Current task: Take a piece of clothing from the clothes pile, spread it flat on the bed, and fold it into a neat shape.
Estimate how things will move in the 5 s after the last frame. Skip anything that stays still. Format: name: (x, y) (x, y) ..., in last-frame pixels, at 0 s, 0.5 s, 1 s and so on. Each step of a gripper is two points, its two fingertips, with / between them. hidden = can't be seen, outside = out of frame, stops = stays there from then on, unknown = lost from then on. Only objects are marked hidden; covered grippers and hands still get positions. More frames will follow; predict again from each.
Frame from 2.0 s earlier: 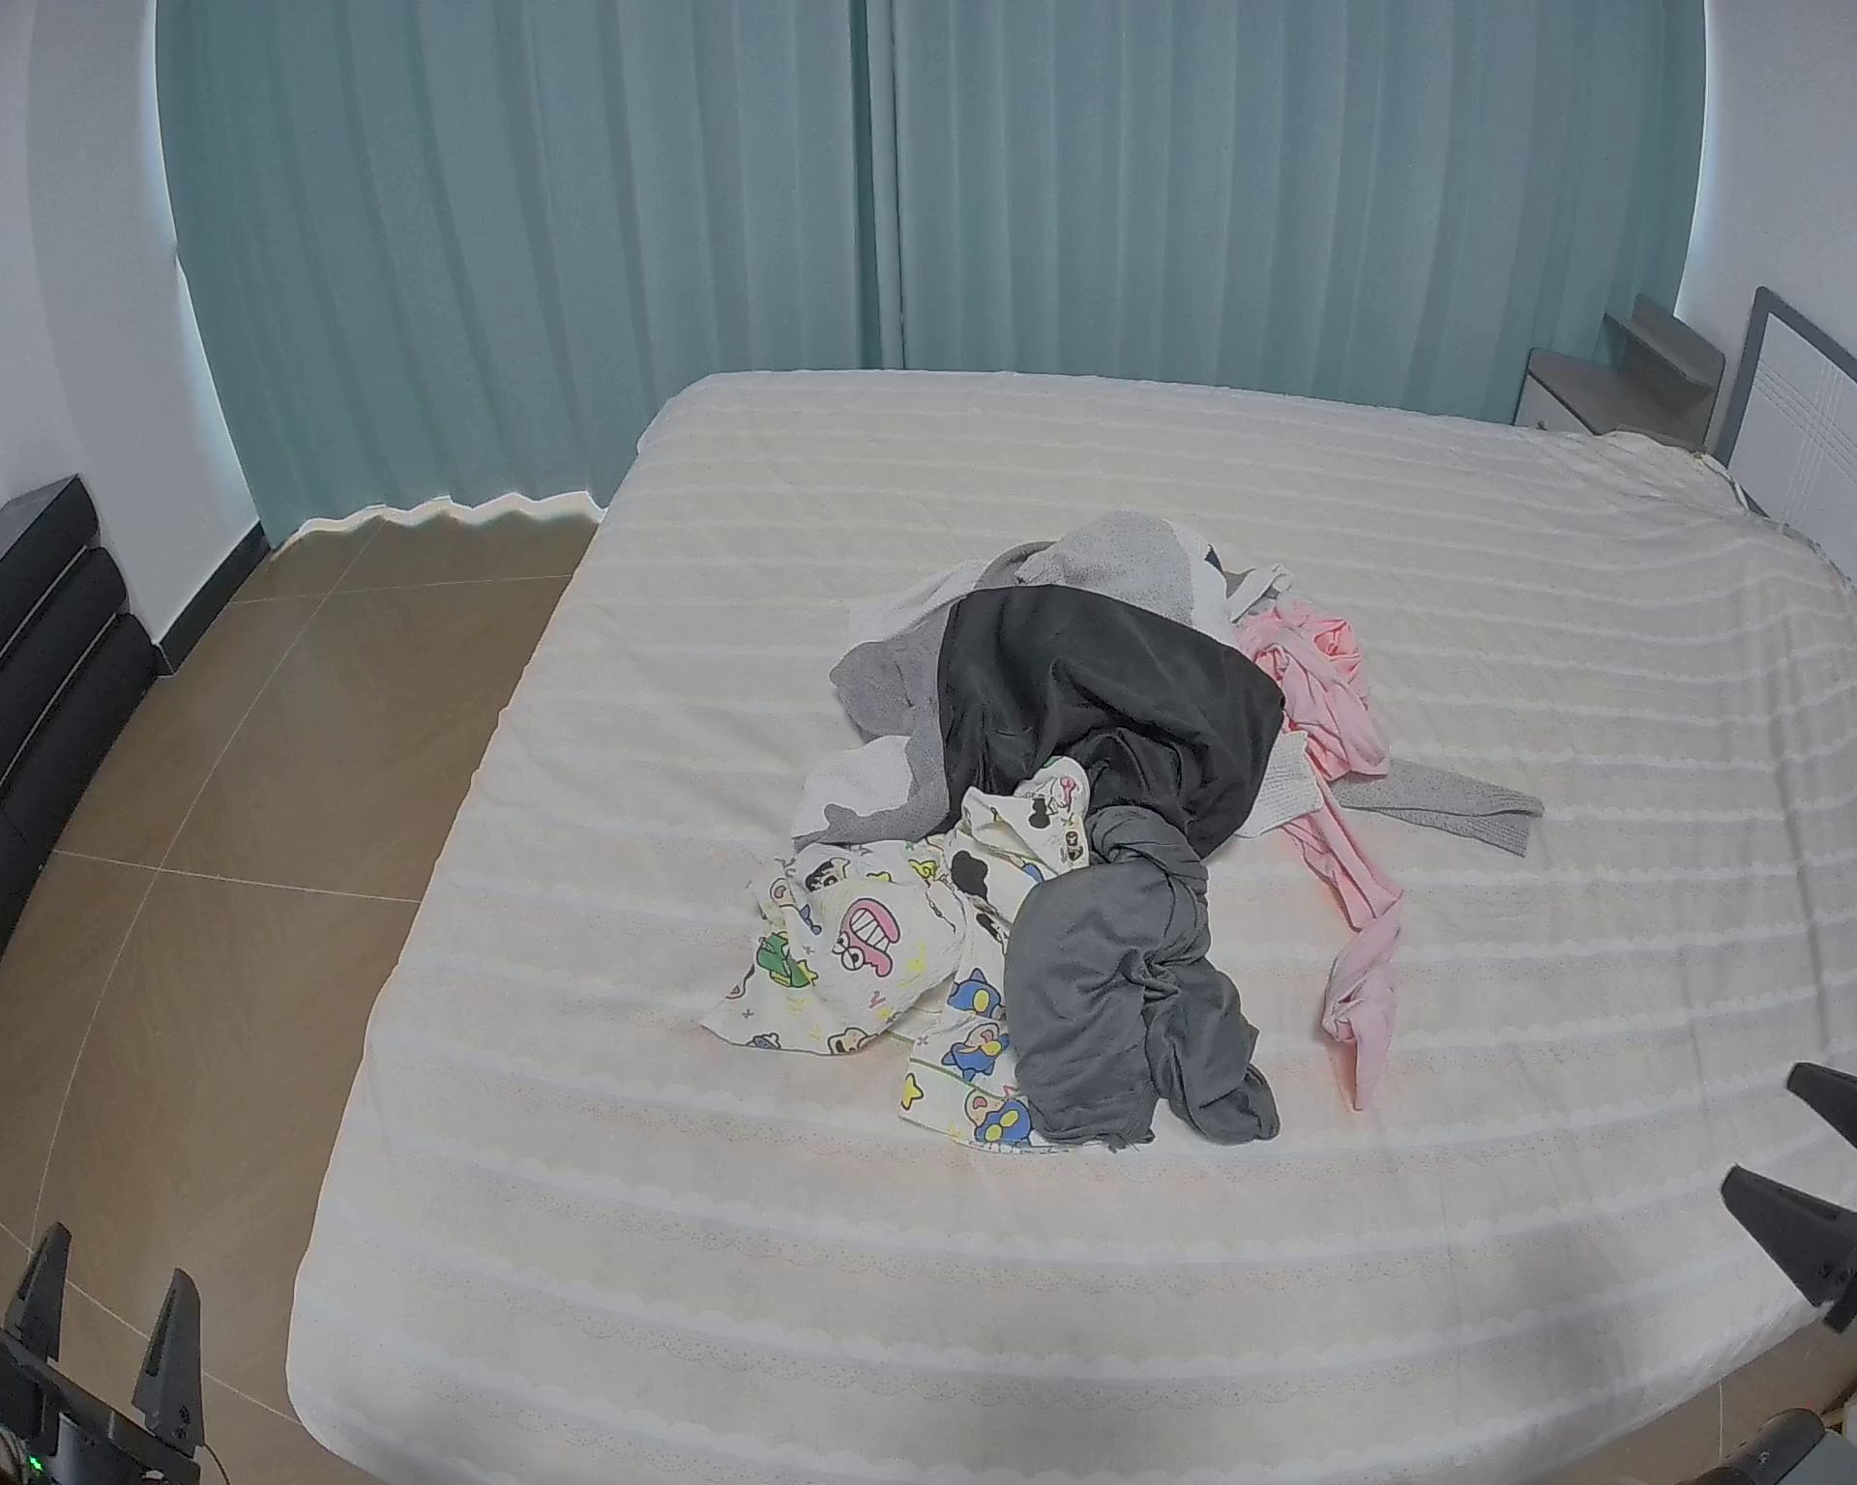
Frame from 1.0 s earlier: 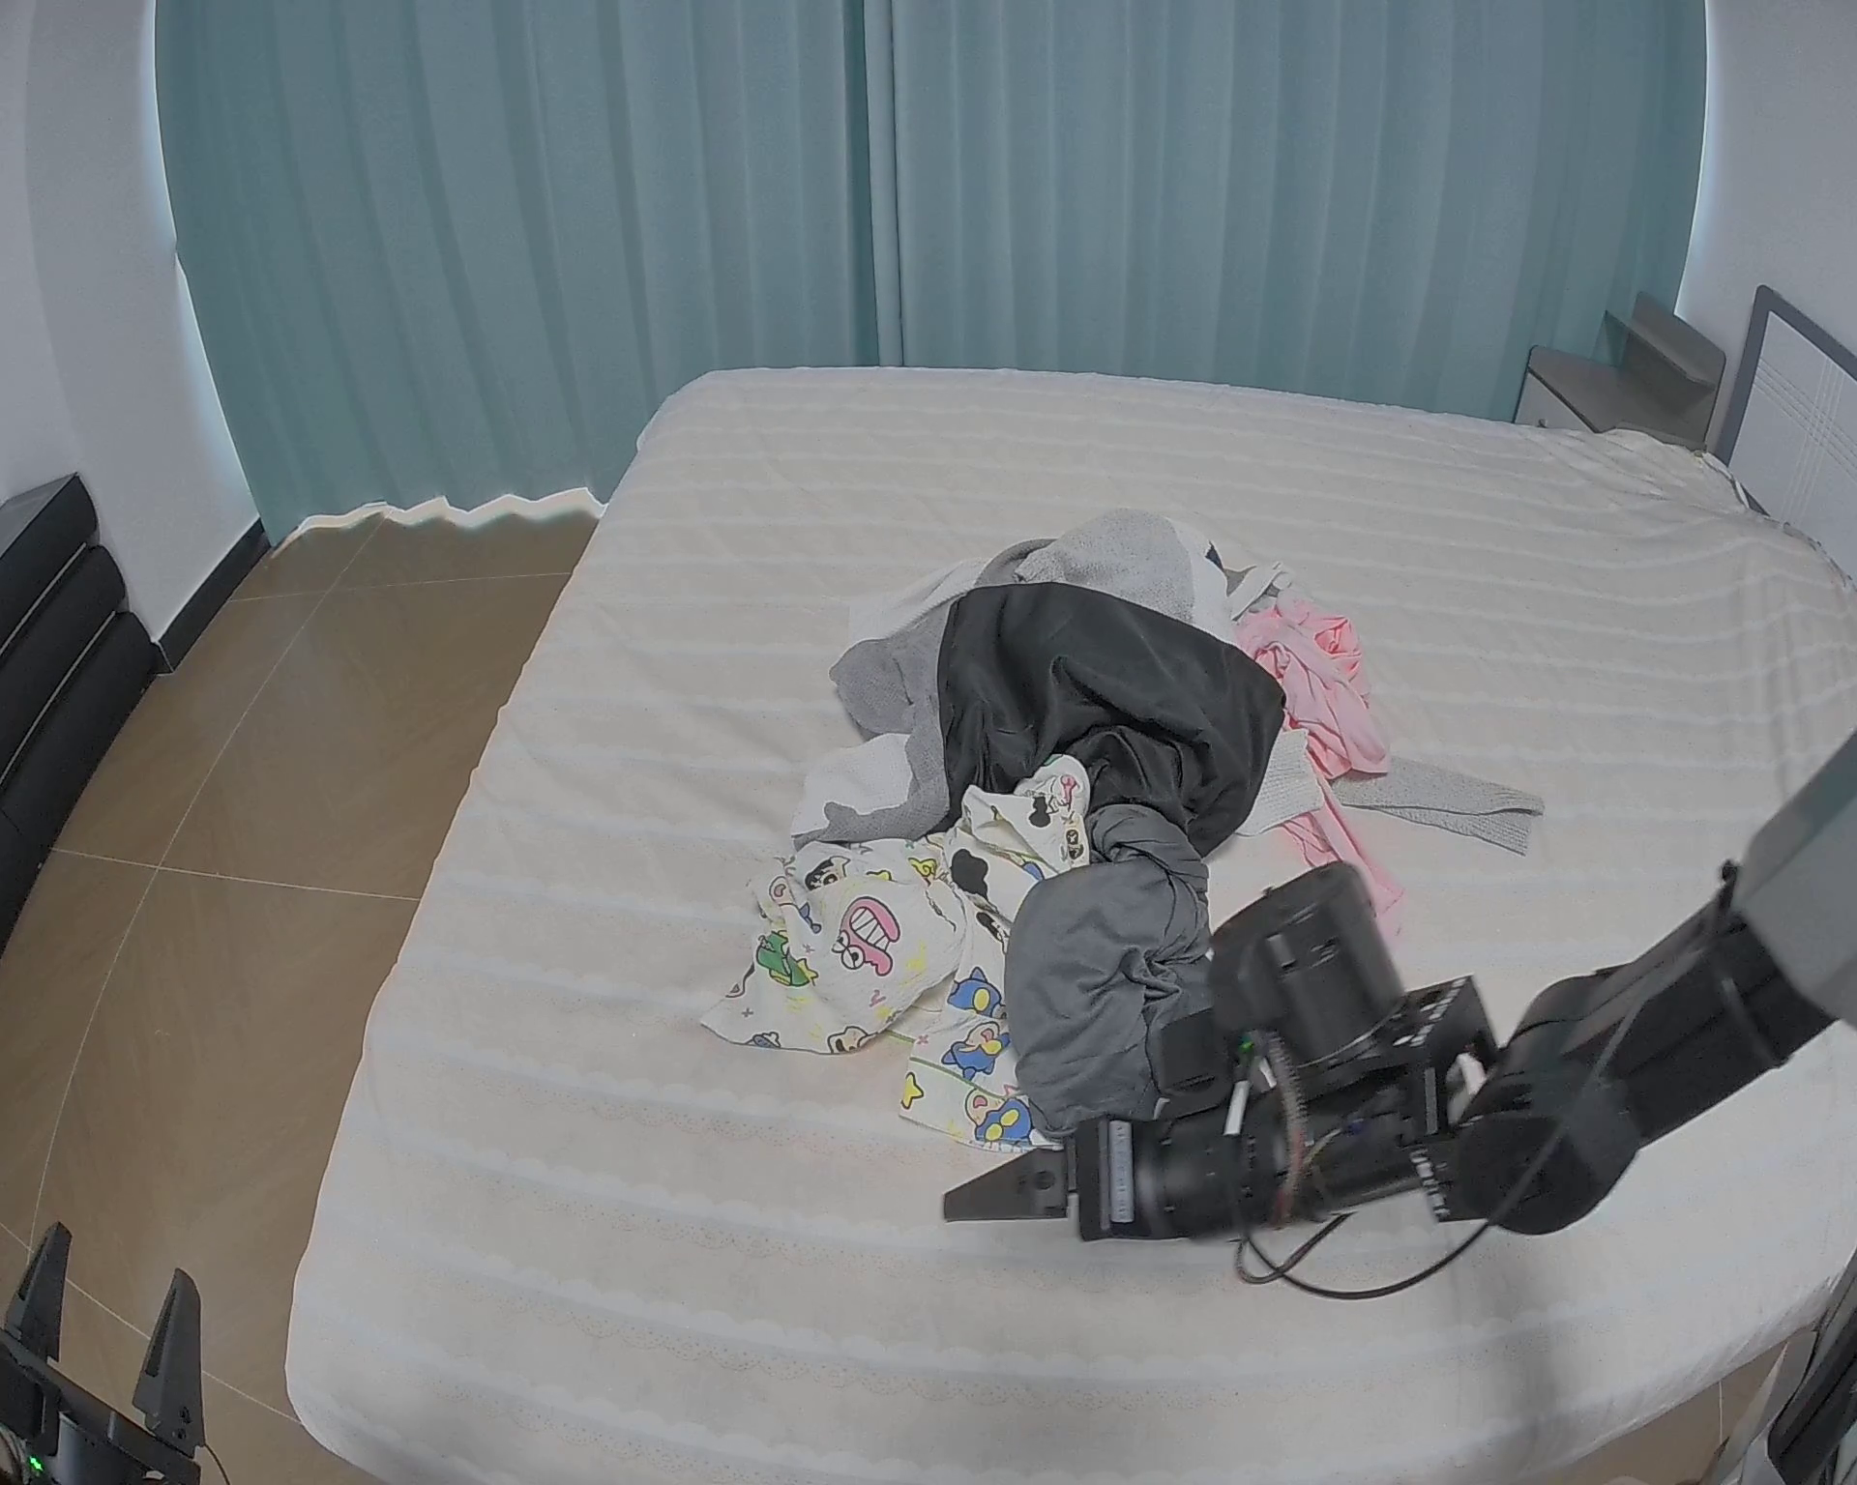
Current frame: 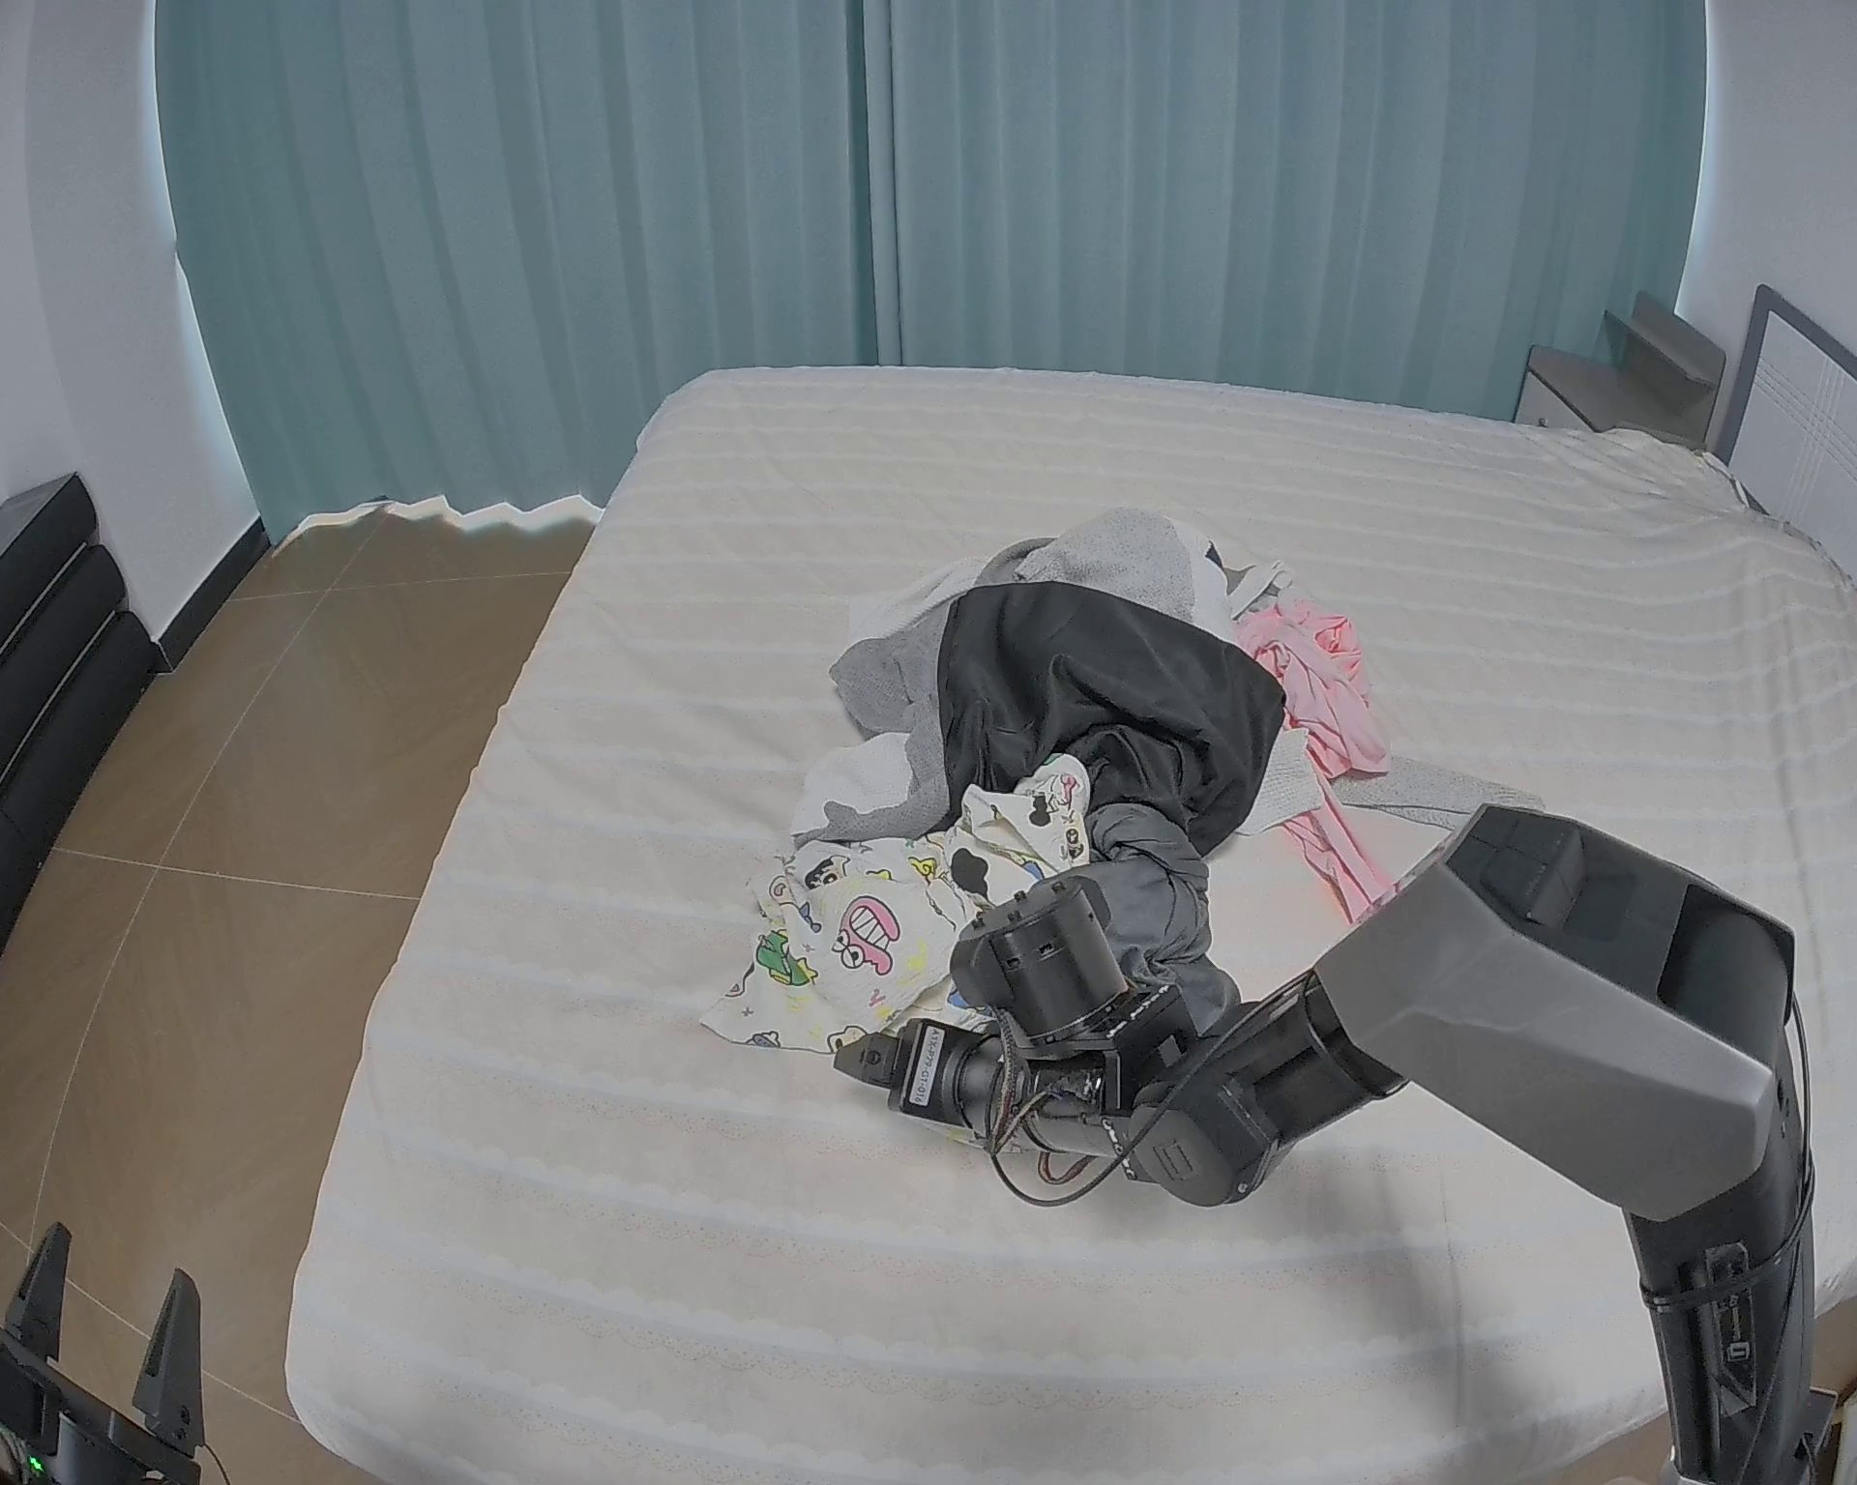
cartoon-print pajama shirt: (917, 951) (927, 951) (930, 951) (931, 951) (931, 951) (932, 952) (939, 967) (964, 1014) (988, 1054) (1012, 1091) (1017, 1062)
dark gray garment: (1129, 995) (1146, 990) (1156, 988) (1164, 986) (1163, 986) (1161, 987) (1164, 988) (1181, 984) (1186, 976) stops
robot's left gripper: (64, 1238)/(177, 1285) (64, 1238)/(177, 1285) (64, 1238)/(177, 1285) (64, 1238)/(178, 1285) (64, 1238)/(178, 1285) (64, 1238)/(177, 1285) (64, 1238)/(178, 1285) (64, 1238)/(178, 1286) (67, 1239)/(187, 1293) (90, 1243)/(226, 1327) (73, 1120)/(211, 1249)
robot's right gripper: (840, 1039)/(972, 1076) (964, 999)/(1091, 1030) (1073, 984)/(1197, 1016) (1012, 1045)/(1142, 1066) (999, 1050)/(1129, 1067) (1023, 1066)/(1059, 1070) (1037, 1095)/(1045, 1095) (1094, 1233)/(1103, 1232) (1163, 1369)/(1172, 1366) (1227, 1357)/(1235, 1353) (1242, 1228)/(1250, 1225)

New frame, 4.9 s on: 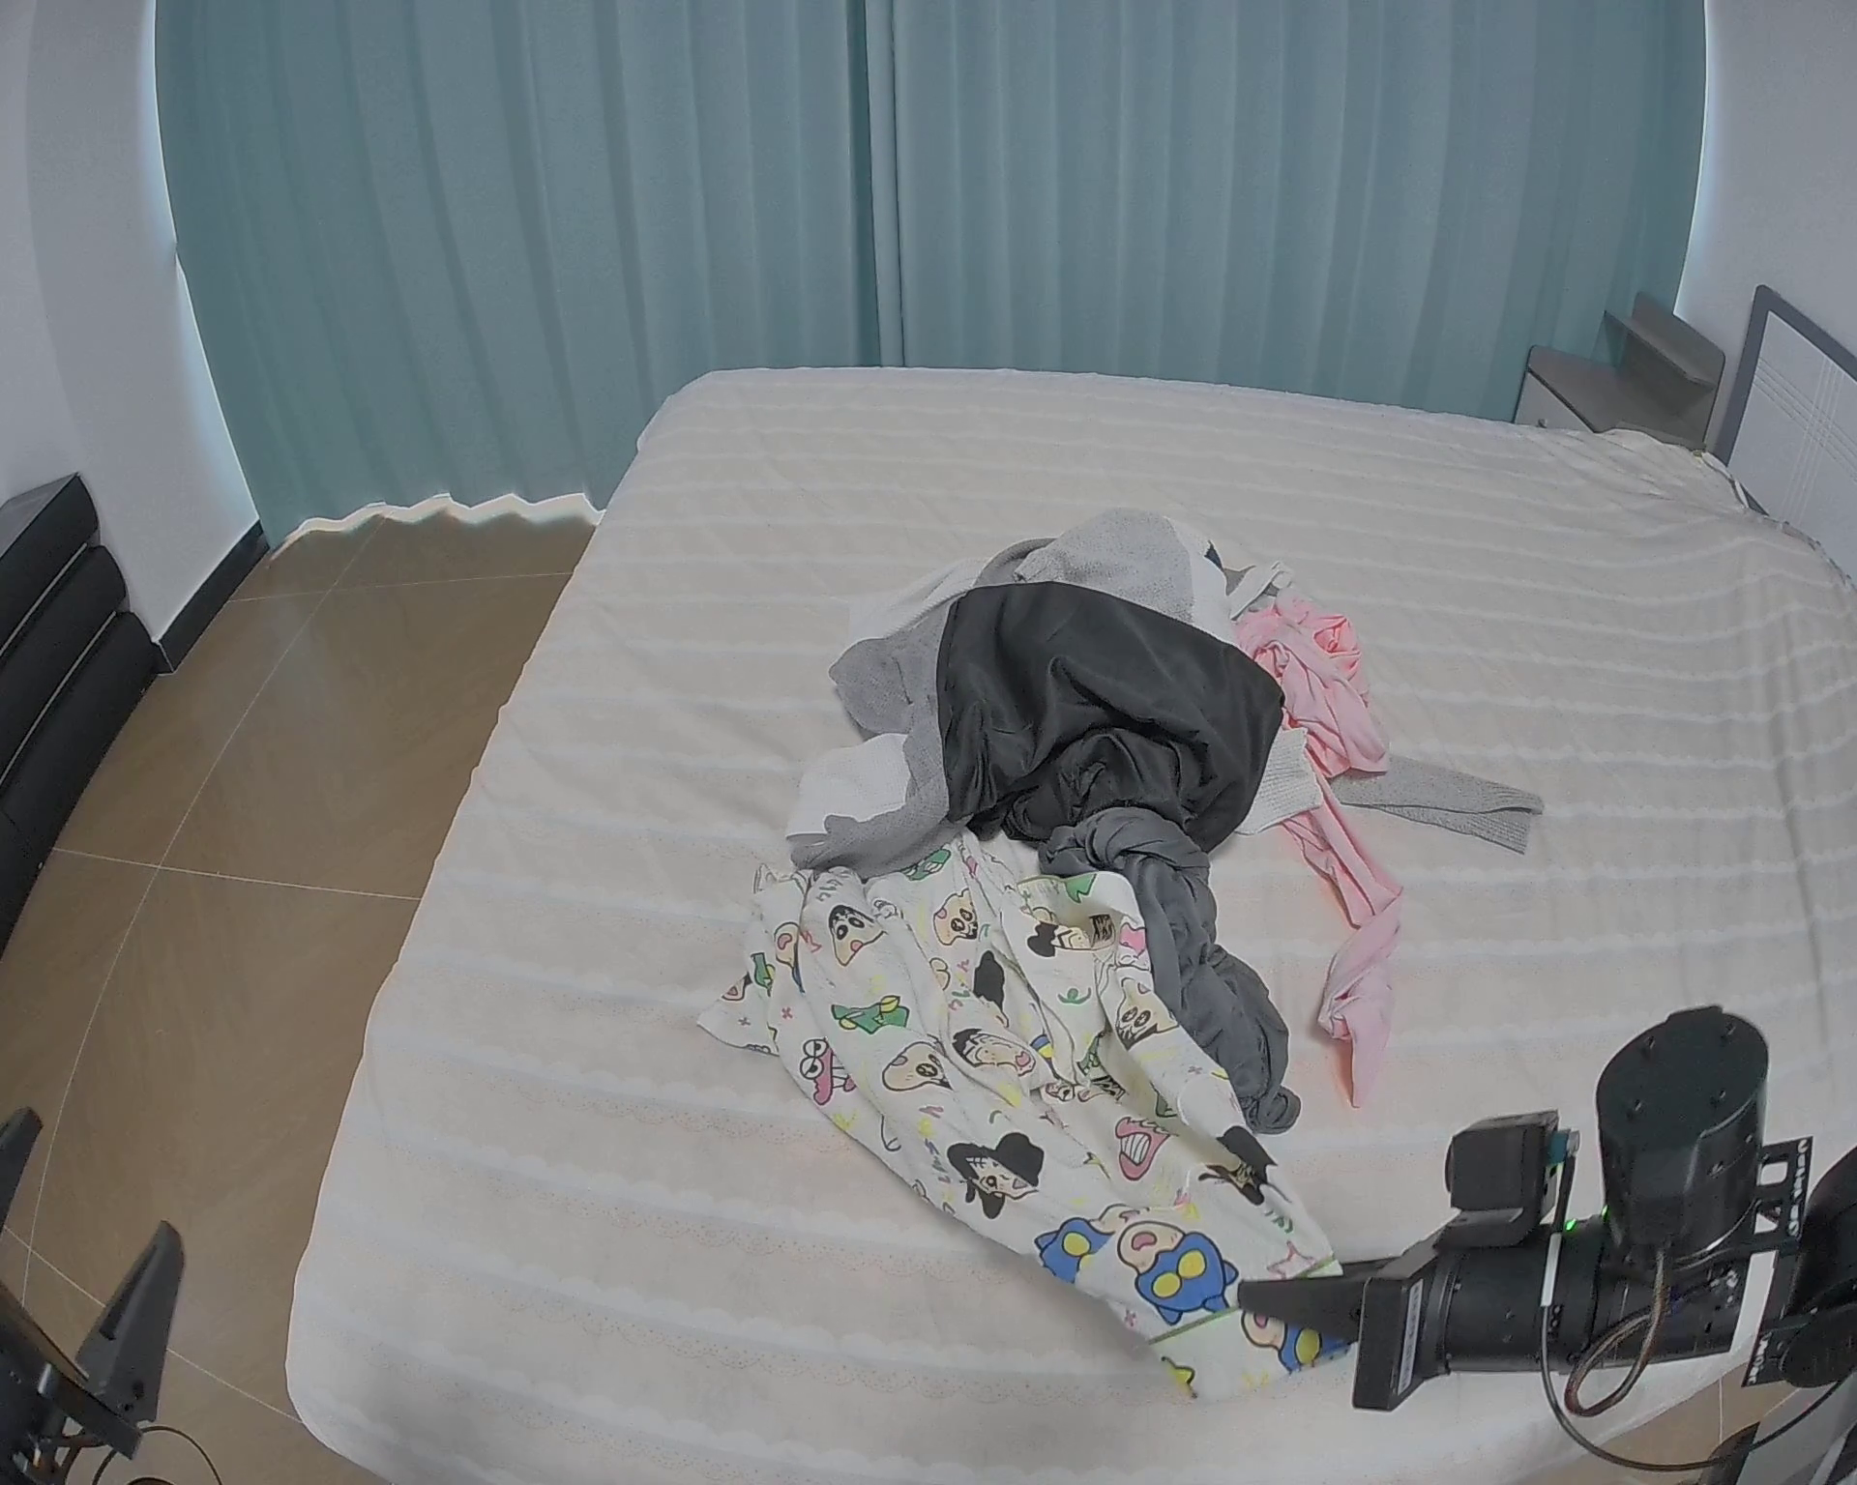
cartoon-print pajama shirt: (1016, 1085) (1025, 969) (1031, 885) (1026, 862) (1016, 853) (1017, 843) (1022, 838) (1029, 832) (1037, 825) (1067, 703) (1046, 640)
robot's left gripper: (30, 1129)/(158, 1241) (298, 1176)/(431, 1311) (503, 1125)/(622, 1254) (679, 1108)/(800, 1221) (732, 1073)/(854, 1163) (745, 993)/(870, 1063) (766, 997)/(773, 1000) (666, 877)/(673, 879) (526, 590)/(534, 590) (390, 324)/(399, 321) (295, 238)/(304, 234)
robot's right gripper: (1243, 1278)/(1251, 1275) (1235, 923)/(1243, 922) (1238, 657)/(1246, 661) (1192, 613)/(1200, 617) (1167, 591)/(1175, 596) (1170, 572)/(1178, 577) (1205, 614)/(1213, 619) (1334, 694)/(1340, 697) (1523, 553)/(1527, 559) (1683, 340)/(1684, 350) (1723, 332)/(1722, 341)

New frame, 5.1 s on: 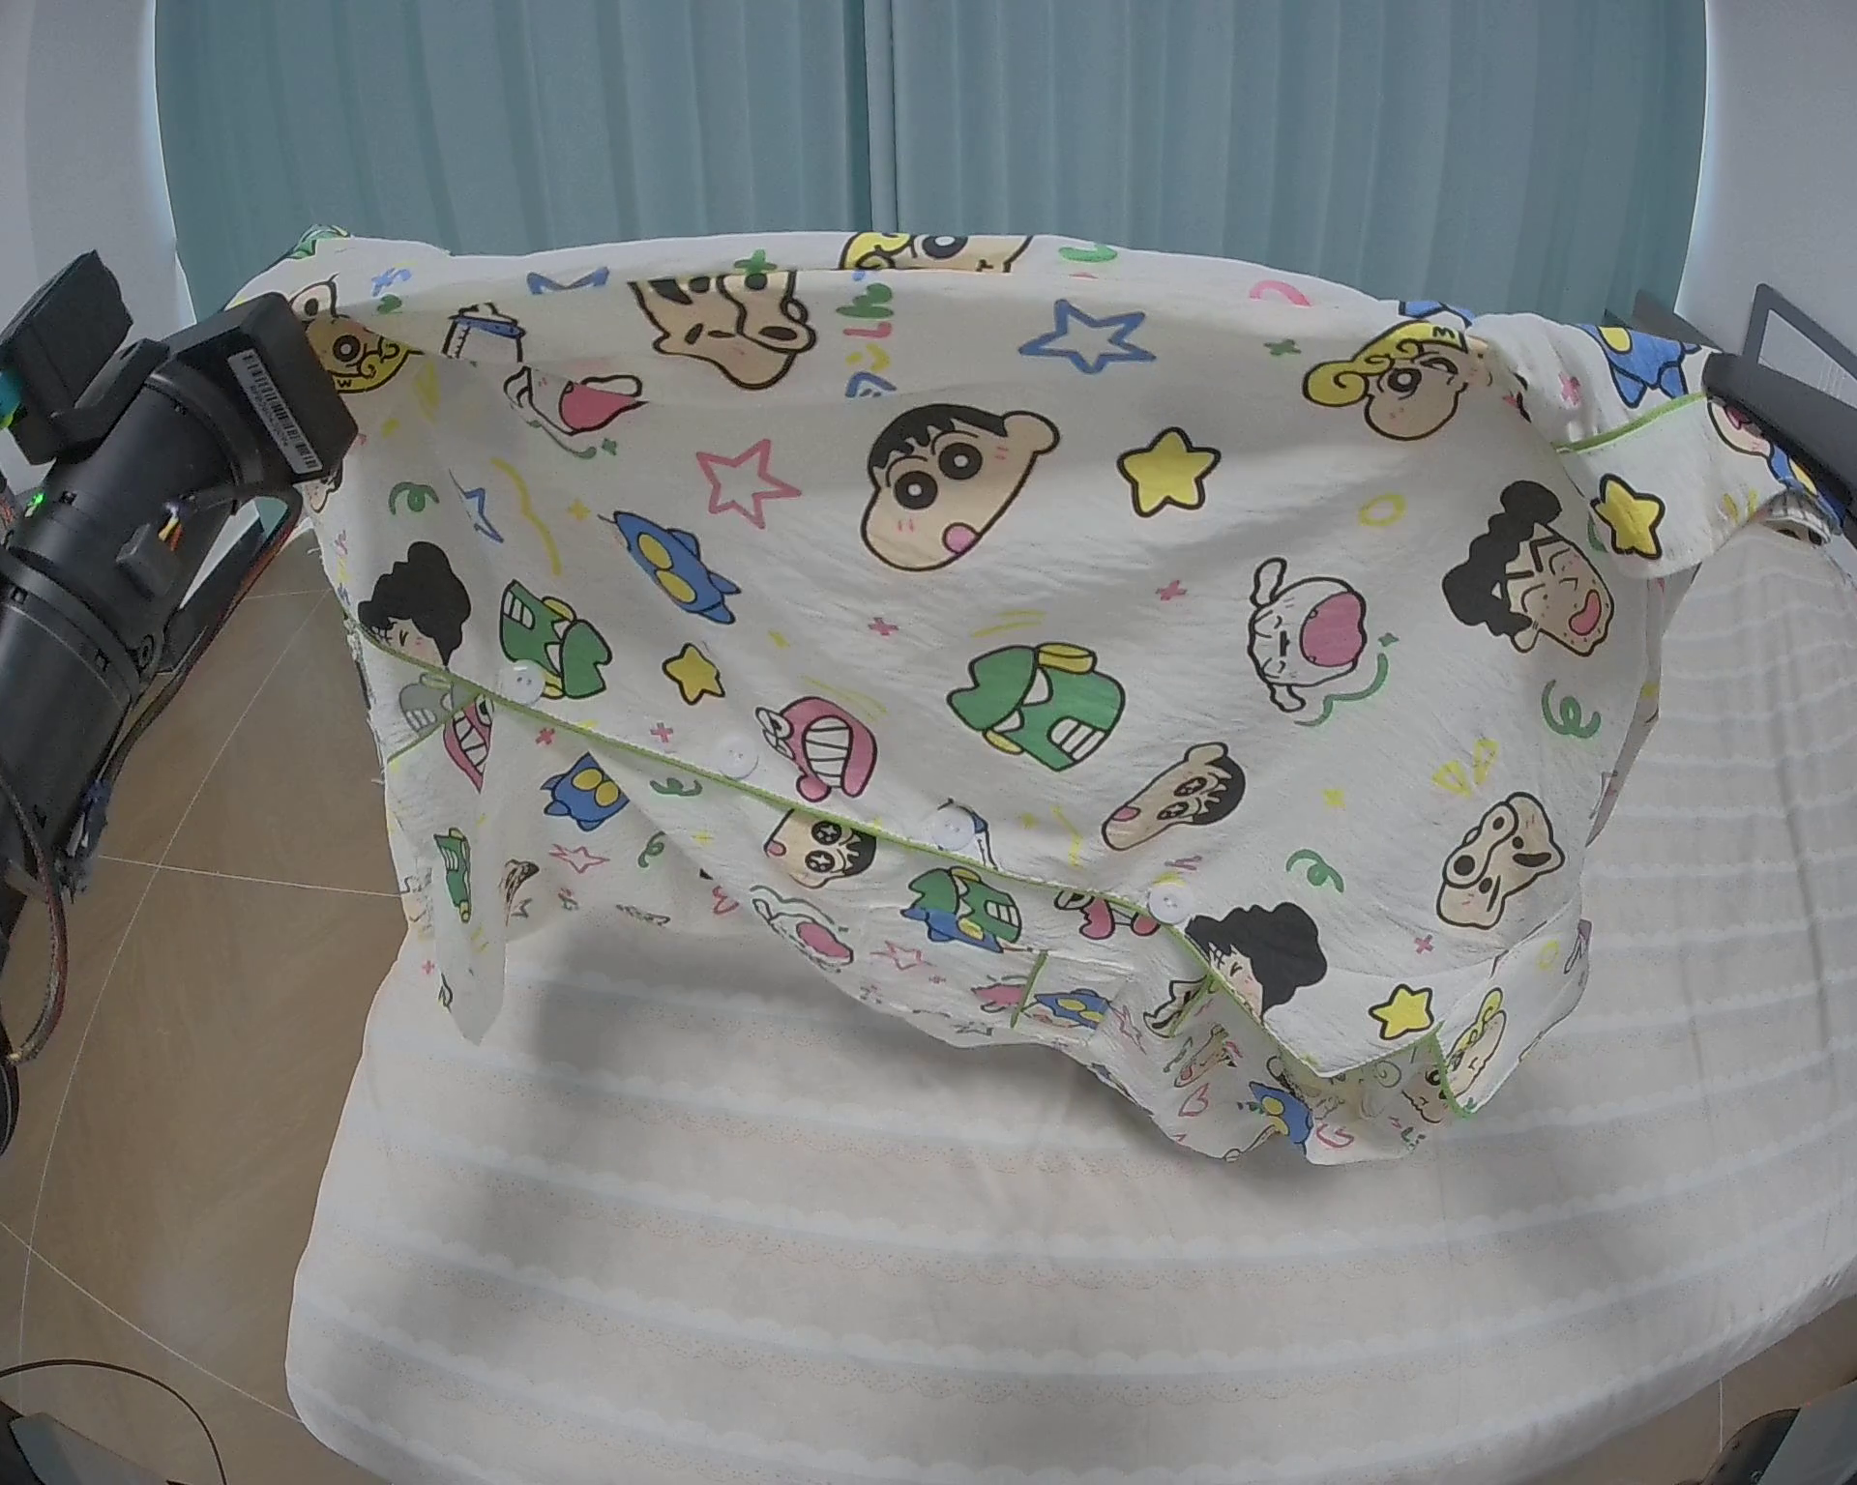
cartoon-print pajama shirt: (1039, 632) (1034, 629) (1030, 629) (1028, 640) (1027, 652) (1027, 661) (1027, 661) (1027, 661) (1032, 671) (1033, 673) (1046, 656)
robot's left gripper: (290, 249)/(299, 245) (287, 291)/(296, 287) (265, 279)/(274, 275) (255, 271)/(263, 267) (260, 277)/(268, 272) (266, 295)/(274, 291) (266, 297)/(274, 294) (267, 302)/(275, 298) (272, 313)/(280, 310) stops
robot's right gripper: (1726, 333)/(1725, 342) (1729, 347)/(1728, 356) (1769, 301)/(1767, 310) (1793, 272)/(1791, 281) stops

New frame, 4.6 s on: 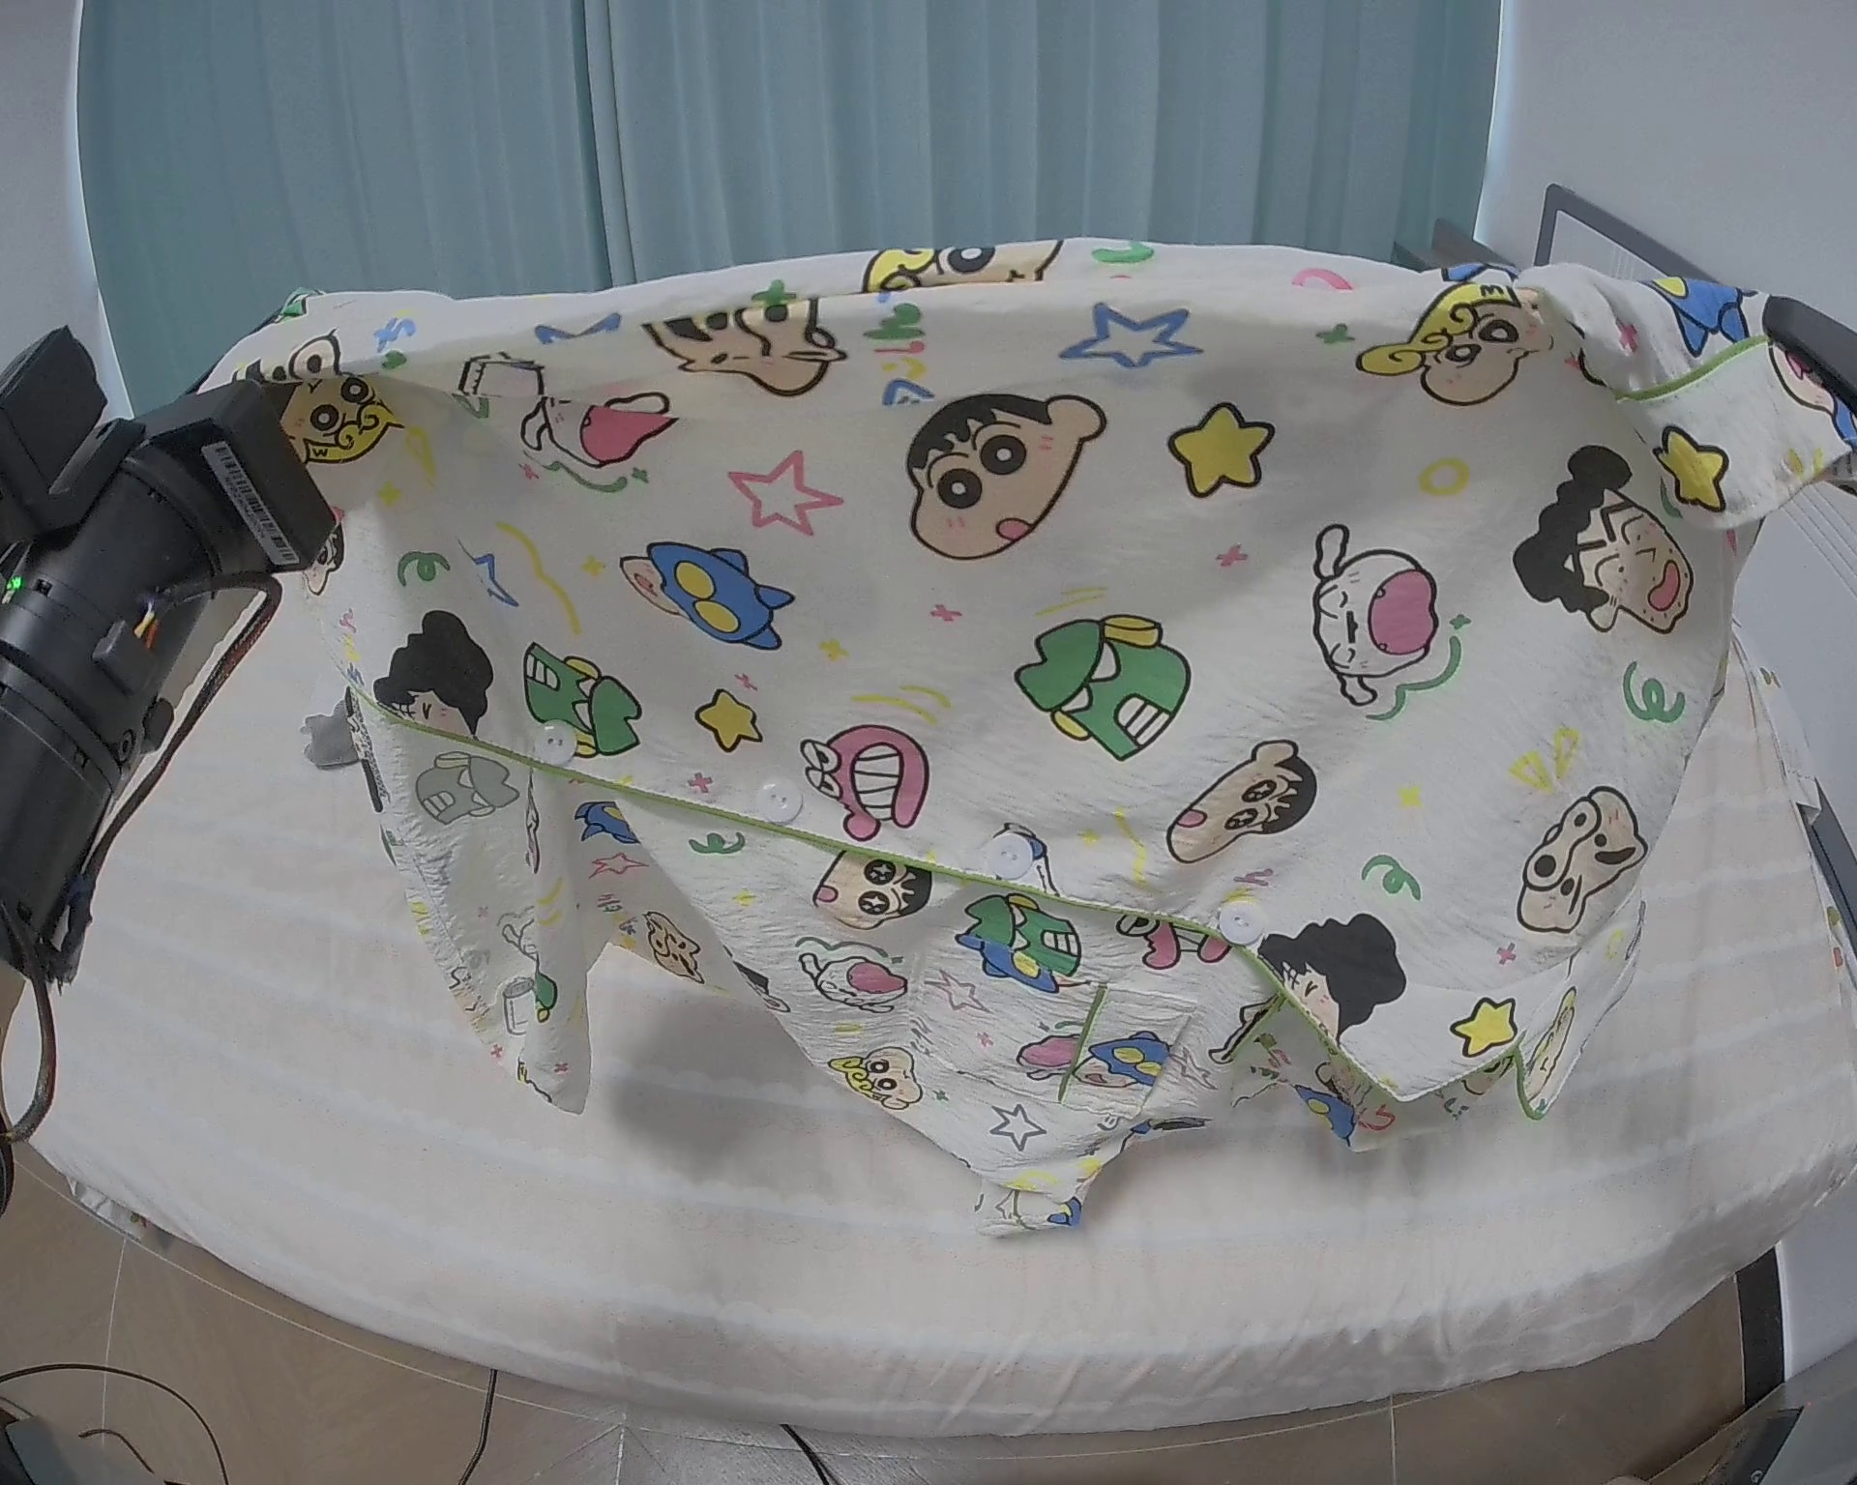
cartoon-print pajama shirt: (1033, 673) (1050, 652) (1066, 631) (1078, 631) (1071, 712) (1063, 793) (1044, 801) (1041, 804) (1037, 819) (1029, 882) (1021, 945)
dark gray garment: hidden hidden hidden (377, 769) hidden hidden hidden hidden hidden hidden (357, 812)
robot's left gripper: (276, 312)/(285, 309) (281, 310)/(290, 307) (288, 317)/(297, 314) (293, 317)/(302, 314) (294, 372)/(302, 370) (313, 505)/(322, 504) (321, 536)/(330, 536) (353, 564)/(361, 564) (394, 566)/(402, 565) (488, 596)/(495, 595) (561, 626)/(567, 625)
robot's right gripper: (1783, 275)/(1780, 285) (1785, 277)/(1782, 286) (1792, 274)/(1789, 283) (1832, 259)/(1829, 269) outside (1812, 320)/(1808, 328) (1662, 323)/(1662, 331) (1611, 324)/(1611, 332) (1568, 328)/(1570, 336) (1498, 384)/(1501, 390) (1415, 485)/(1419, 490)

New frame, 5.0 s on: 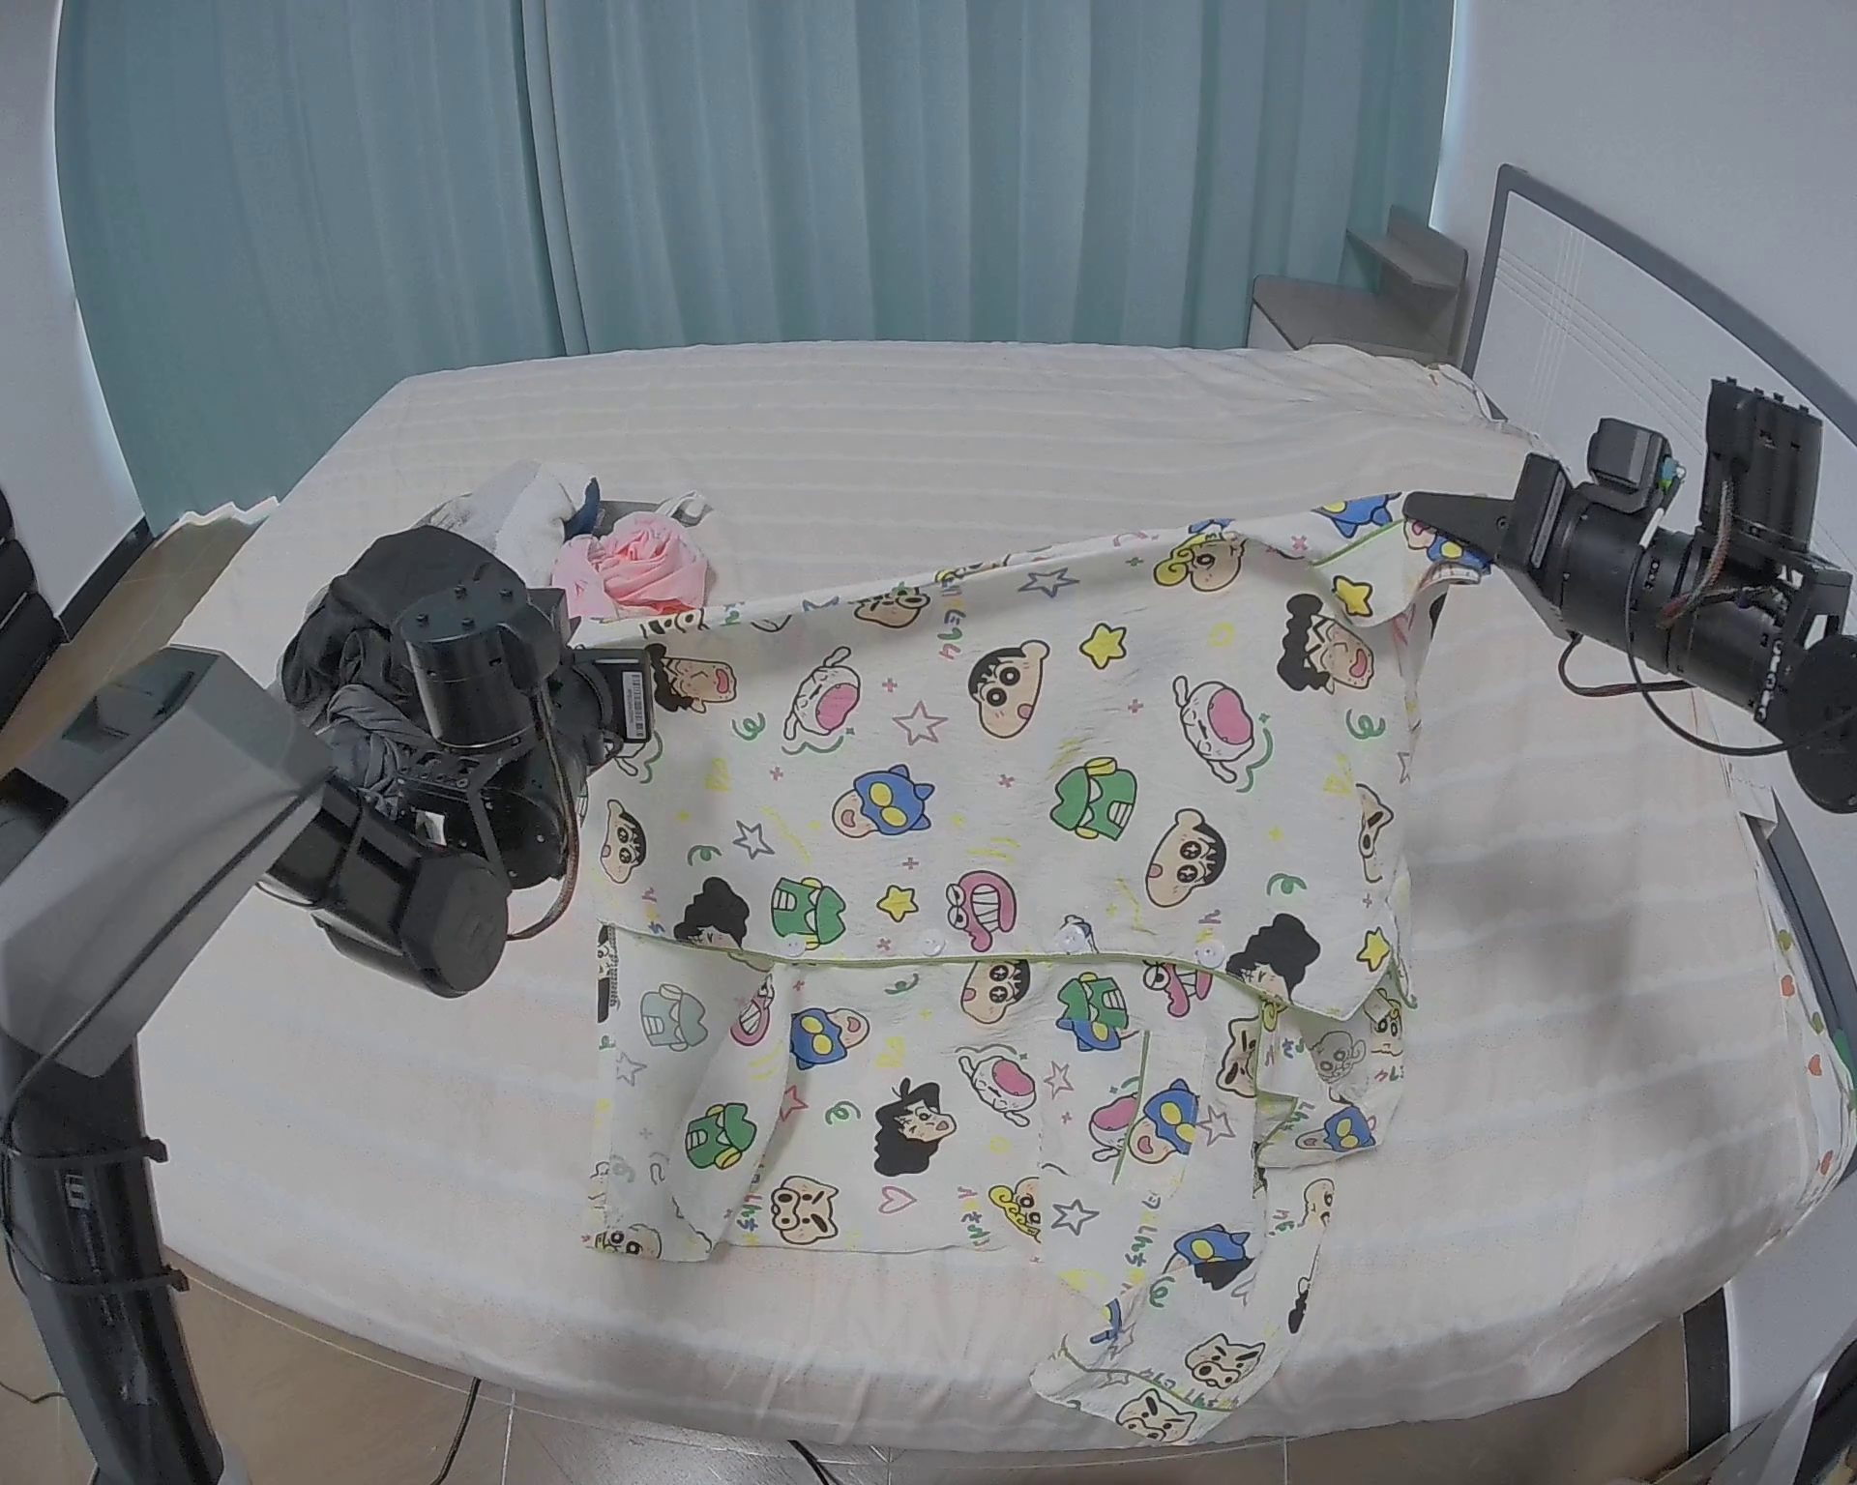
cartoon-print pajama shirt: (1021, 945) (1021, 963) (1021, 981) (1021, 1008) (1018, 1047) (1018, 1047) (1018, 1047) (1018, 1047) (1018, 1048) (1018, 1067) (1018, 1140)
dark gray garment: (357, 812) (357, 812) (357, 812) (357, 812) (357, 812) (357, 812) (357, 812) (357, 812) (357, 813) (352, 831) (330, 884)
robot's left gripper: (561, 626)/(567, 625) (600, 639)/(606, 639) (632, 624)/(638, 623) (656, 776)/(670, 776) (585, 806)/(696, 811) (566, 793)/(683, 800) (543, 611)/(687, 595) (487, 604)/(636, 585) (489, 922)/(629, 923) (477, 1100)/(610, 1097) (534, 1109)/(665, 1109)
robot's right gripper: (1415, 485)/(1419, 490) (1379, 540)/(1384, 543) (1352, 567)/(1357, 570) (1328, 602)/(1340, 609) (1318, 646)/(1405, 686) (1367, 659)/(1452, 704) (1412, 633)/(1498, 684) (1424, 656)/(1509, 707) (1435, 757)/(1517, 799) (1433, 909)/(1512, 938) (1425, 922)/(1505, 949)

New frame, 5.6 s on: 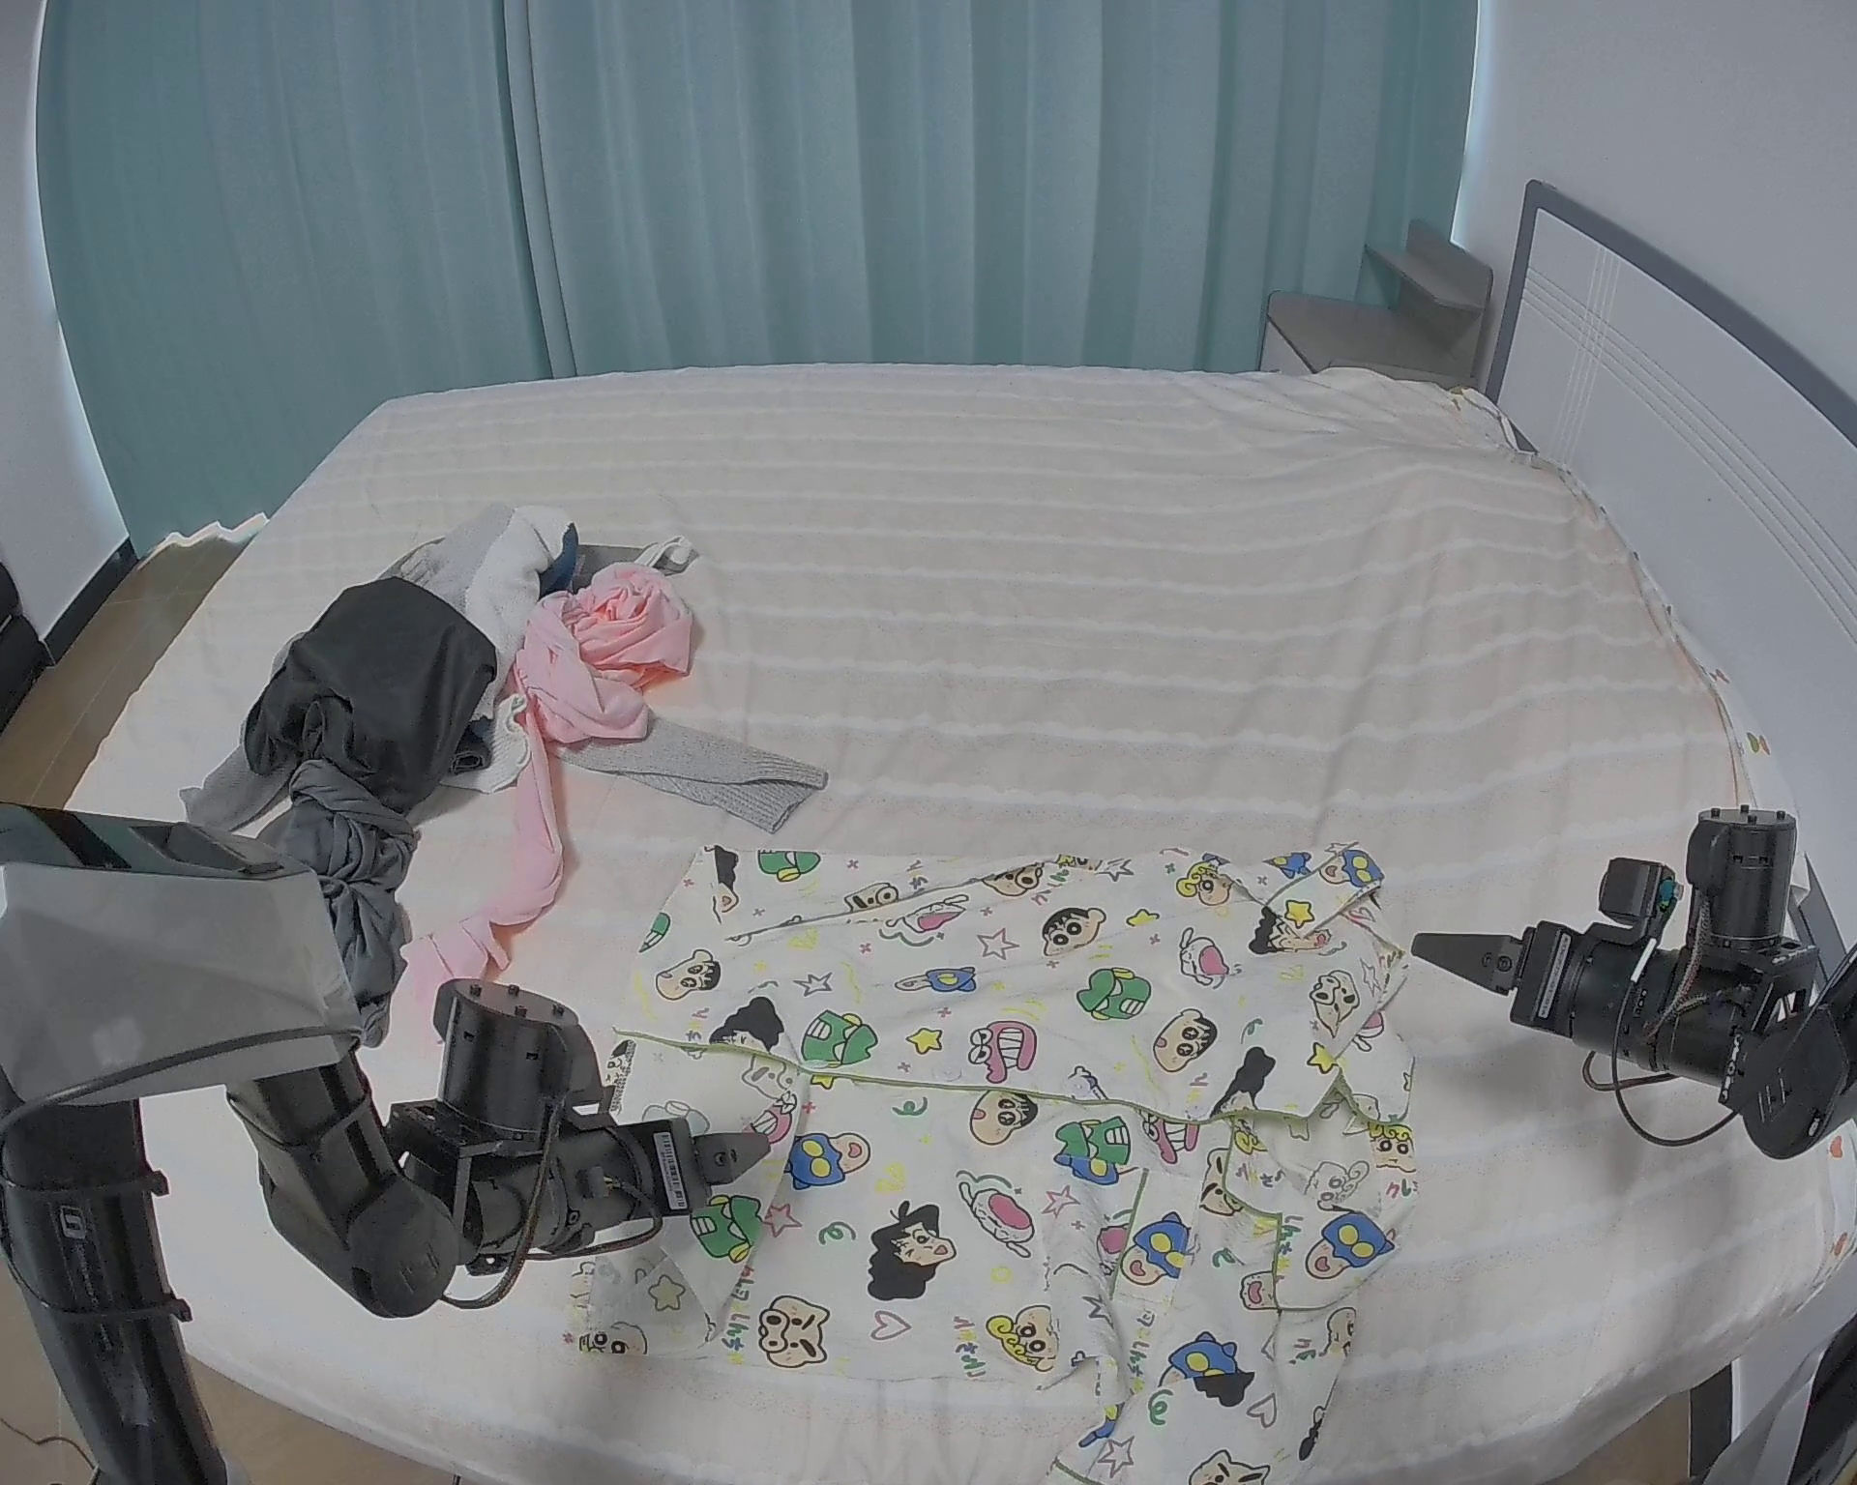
robot's left gripper: (632, 1153)/(756, 1136) (666, 1170)/(790, 1154) (665, 1187)/(790, 1173) (714, 1186)/(739, 1184) (701, 1181)/(706, 1181) (622, 1146)/(628, 1147) (625, 1176)/(630, 1176) (607, 1187)/(734, 1197) (678, 1181)/(710, 1183) (630, 1145)/(635, 1146) (572, 1081)/(578, 1081)

